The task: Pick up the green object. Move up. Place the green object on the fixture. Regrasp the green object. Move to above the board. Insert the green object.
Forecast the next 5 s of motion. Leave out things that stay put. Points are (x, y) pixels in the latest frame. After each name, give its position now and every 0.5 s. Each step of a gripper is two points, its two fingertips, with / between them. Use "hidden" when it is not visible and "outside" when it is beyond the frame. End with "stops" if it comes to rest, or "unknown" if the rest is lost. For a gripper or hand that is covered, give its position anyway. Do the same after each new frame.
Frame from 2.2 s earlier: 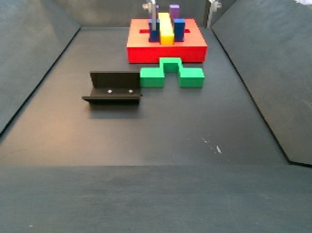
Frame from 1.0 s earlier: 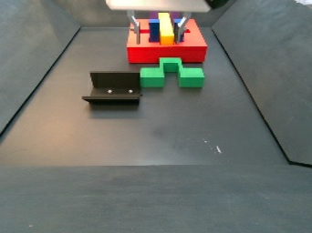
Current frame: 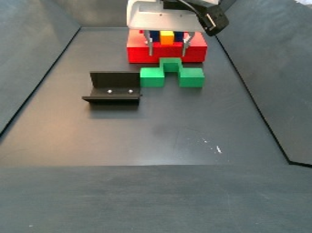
green arch-shaped block: (172, 73) (172, 73) (172, 73) (172, 73) (173, 73) (172, 73) (173, 74) (174, 68) (171, 56) (154, 48) (127, 32)
gripper: (150, 53)/(180, 55) (151, 57)/(180, 58) (152, 61)/(181, 62) (153, 63)/(181, 64) (162, 65)/(174, 65) (161, 66)/(174, 67) (162, 66)/(175, 66) (161, 65)/(174, 65) (162, 49)/(175, 49) (143, 36)/(158, 37) (122, 16)/(138, 18)

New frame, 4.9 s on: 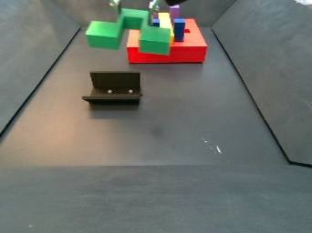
green arch-shaped block: (129, 33) (117, 33) (110, 50) (105, 73) (103, 79) (107, 80) stops
gripper: (125, 19)/(141, 21) (112, 15)/(129, 17) (105, 32)/(122, 33) (98, 53)/(114, 55) (100, 60)/(115, 61) (95, 60)/(123, 62) (86, 49)/(123, 52) (85, 48)/(122, 50) (82, 44)/(119, 47) (85, 42)/(122, 45) (88, 41)/(125, 45)

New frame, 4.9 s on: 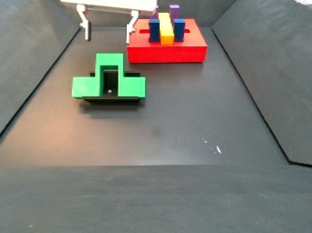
green arch-shaped block: (109, 79) (109, 79) (107, 79) (107, 79) (107, 79) (106, 77) (104, 77) (103, 76) (102, 75) hidden hidden
gripper: (88, 39)/(125, 43) (92, 54)/(127, 58) (86, 63)/(121, 66) (87, 65)/(123, 67) (89, 66)/(124, 68) (98, 67)/(114, 68) (98, 67)/(114, 68) (97, 66)/(113, 67) (90, 56)/(108, 57) outside outside

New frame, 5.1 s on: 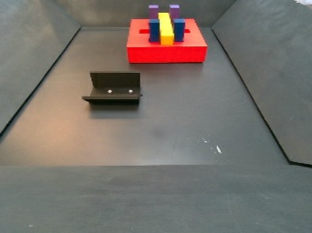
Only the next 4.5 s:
green arch-shaped block: hidden hidden hidden hidden hidden hidden hidden (167, 7) (166, 14) (166, 18)
gripper: outside outside outside outside outside outside outside outside (158, 0)/(170, 1) (159, 7)/(171, 8)

